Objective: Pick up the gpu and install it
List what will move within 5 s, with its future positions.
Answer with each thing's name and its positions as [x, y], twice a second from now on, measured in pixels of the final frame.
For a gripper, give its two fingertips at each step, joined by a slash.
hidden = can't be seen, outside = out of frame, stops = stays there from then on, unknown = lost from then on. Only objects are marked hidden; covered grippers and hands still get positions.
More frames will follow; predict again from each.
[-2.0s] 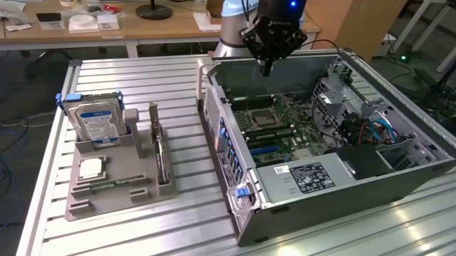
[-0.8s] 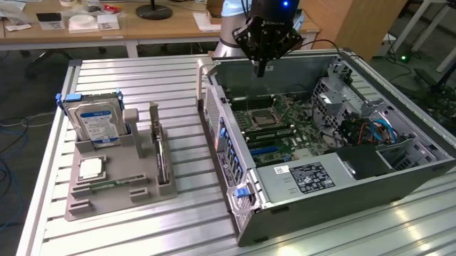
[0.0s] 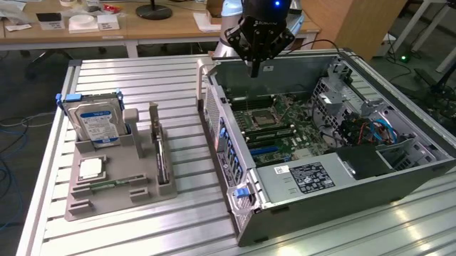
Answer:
gripper: [251, 75]/[251, 75] [247, 75]/[247, 75] [243, 75]/[243, 75] [240, 76]/[239, 76] [236, 76]/[235, 76] [232, 76]/[231, 76] [228, 77]/[227, 77] [224, 77]/[223, 77] [220, 77]/[220, 77] [217, 78]/[217, 78] [214, 78]/[214, 78]

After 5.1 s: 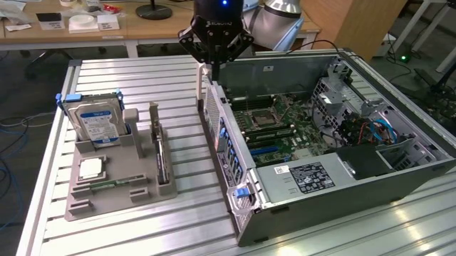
gripper: [213, 78]/[213, 78] [210, 78]/[210, 78] [208, 78]/[207, 78] [205, 79]/[204, 79] [202, 79]/[201, 79] [198, 79]/[198, 79] [192, 80]/[192, 80] [187, 80]/[187, 80] [181, 81]/[181, 81] [174, 82]/[174, 82] [168, 82]/[168, 82]

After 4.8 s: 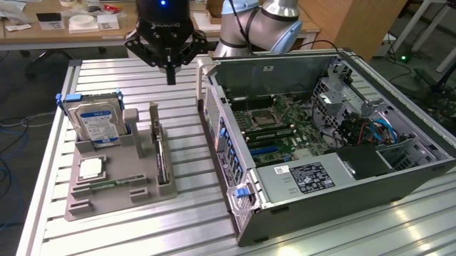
gripper: [171, 82]/[170, 82] [165, 83]/[164, 83] [159, 83]/[159, 83] [154, 84]/[154, 84] [149, 86]/[148, 86] [143, 87]/[142, 87] [140, 88]/[140, 88] [140, 88]/[140, 88] [140, 88]/[140, 88] [140, 88]/[139, 88] [146, 88]/[134, 88]

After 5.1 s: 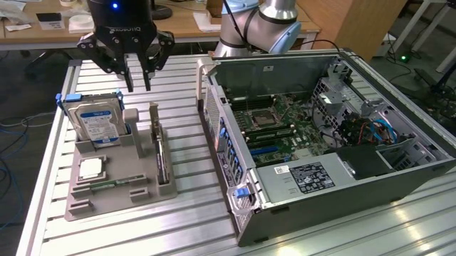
gripper: [146, 88]/[134, 88] [152, 86]/[127, 88] [155, 86]/[122, 89] [155, 90]/[123, 93] [156, 94]/[124, 97] [157, 98]/[125, 101] [158, 104]/[126, 107] [158, 107]/[127, 111] [158, 110]/[128, 113] [159, 112]/[128, 115] [159, 115]/[129, 118]

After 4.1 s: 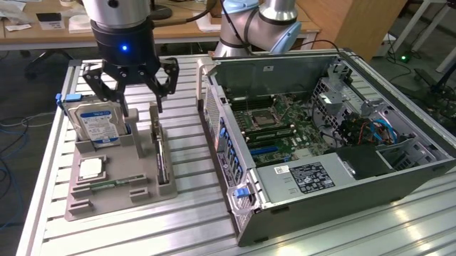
gripper: [159, 110]/[128, 114] [159, 112]/[128, 116] [160, 116]/[129, 119] [162, 119]/[132, 123] [165, 122]/[136, 125] [167, 125]/[138, 129] [169, 130]/[140, 134] [170, 134]/[141, 138] [170, 137]/[142, 141] [170, 140]/[143, 144] [171, 143]/[144, 147]

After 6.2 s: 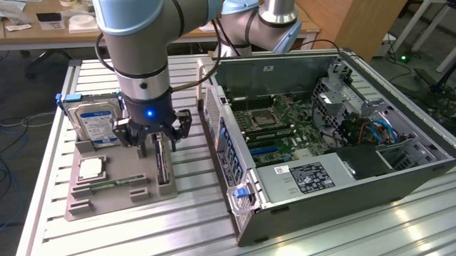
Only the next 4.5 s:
gripper: [172, 149]/[146, 153] [172, 152]/[147, 156] [173, 155]/[147, 159] [173, 157]/[148, 161] [173, 158]/[148, 162] [173, 158]/[148, 162] [170, 159]/[151, 162] stops

